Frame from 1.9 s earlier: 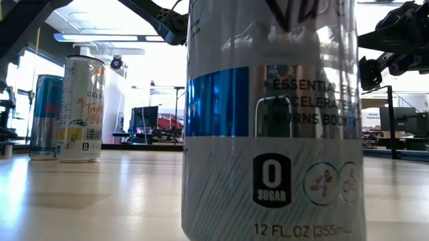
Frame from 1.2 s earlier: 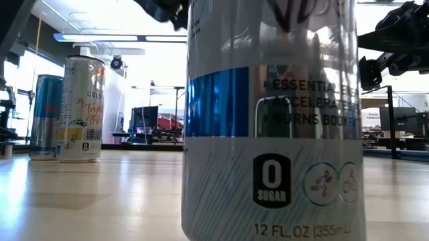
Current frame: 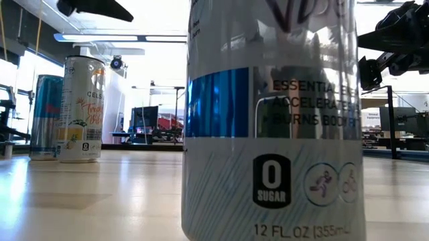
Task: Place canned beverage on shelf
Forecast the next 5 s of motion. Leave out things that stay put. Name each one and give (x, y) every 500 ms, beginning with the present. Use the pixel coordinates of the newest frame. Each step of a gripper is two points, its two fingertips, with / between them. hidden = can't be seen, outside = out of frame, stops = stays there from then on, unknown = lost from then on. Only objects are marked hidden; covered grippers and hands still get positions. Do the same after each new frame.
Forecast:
blue and silver Red Bull can: (47, 117) (47, 117) (47, 117) (47, 117) (47, 117) (47, 117) (47, 117) (47, 117) (47, 117) (47, 117) (63, 120)
robot's left gripper: (134, 18)/outside (127, 2)/outside (73, 31)/(86, 3) (35, 50)/(57, 33) (51, 68)/(70, 59) (57, 80)/(75, 74) (54, 82)/(73, 77) (48, 82)/(68, 77) (43, 87)/(65, 84) (47, 88)/(65, 85) (69, 80)/(80, 77)

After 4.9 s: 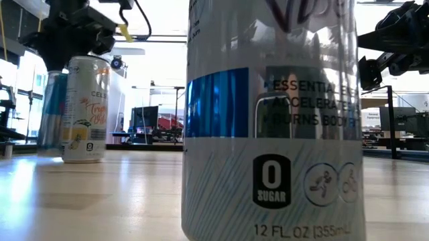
blue and silver Red Bull can: (55, 114) (94, 143) (110, 143) (117, 143) (112, 143) (105, 143) (98, 143) (94, 143) (107, 136) (146, 120) (164, 115)
robot's left gripper: (59, 84)/(71, 81) (91, 73)/(99, 70) (98, 73)/(104, 70) (112, 84)/(116, 82) (115, 101)/(112, 104) (115, 127)/(113, 125) (115, 141)/(113, 137) (113, 146)/(113, 144) (119, 143)/(121, 141) (160, 106)/(163, 105) (170, 99)/(175, 97)

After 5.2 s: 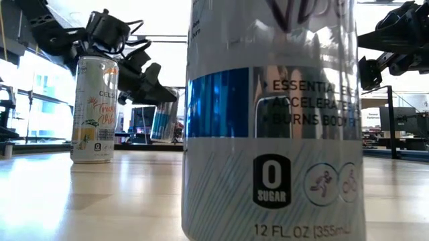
blue and silver Red Bull can: (165, 115) (170, 119) (186, 120) (188, 122) (188, 123) (189, 123) (189, 123) (189, 123) (189, 123) hidden hidden
robot's left gripper: (167, 102)/(173, 99) (172, 107)/(178, 103) (184, 108)/(191, 104) (187, 113)/(195, 108) (189, 110)/(199, 103) (186, 111)/(197, 105) (184, 100)/(197, 93) (186, 101)/(199, 95) (192, 104)/(203, 97) (223, 85)/(233, 79) (248, 77)/(259, 70)

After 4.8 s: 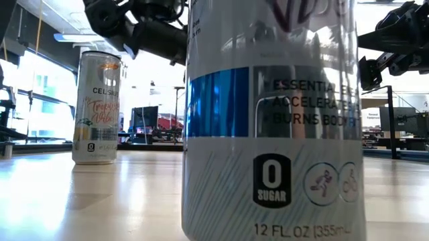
robot's left gripper: (239, 75)/(250, 68) (264, 81)/(276, 73) (277, 72)/(289, 64) (280, 82)/(292, 74) (298, 87)/(310, 79) (312, 93)/(324, 85) (307, 98)/(321, 90) (305, 95)/(324, 86) (235, 61)/(252, 52) (143, 24)/(159, 14) (119, 18)/(130, 5)

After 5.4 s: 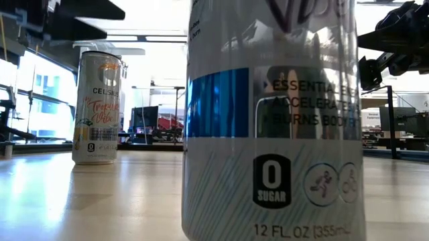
white and orange Celsius Tropical Vibe can: (97, 108) (97, 108) (102, 108) (134, 90) hidden hidden hidden hidden hidden hidden hidden
robot's left gripper: (107, 34)/(121, 17) (106, 74)/(122, 57) (115, 99)/(126, 87) (147, 76)/(154, 71) (200, 67)/(205, 57) (253, 80)/(260, 72) (272, 98)/(277, 91) (268, 106)/(273, 101) (266, 106)/(274, 98) (225, 85)/(233, 73) (178, 50)/(180, 18)

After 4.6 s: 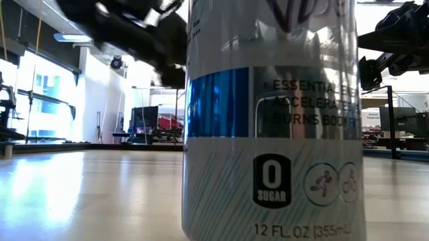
white and blue Celsius Arctic Vibe can: (273, 117) (273, 117) (273, 117) (273, 117) (273, 117) (278, 109) (287, 98) (298, 101) (306, 106) (304, 110) (302, 110)
robot's left gripper: (208, 86)/(215, 70) (179, 44)/(180, 6) outside outside outside (268, 41)/outside (315, 40)/outside (332, 74)/(351, 62) (318, 88)/(331, 78) (311, 97)/(330, 91) (266, 78)/(292, 68)

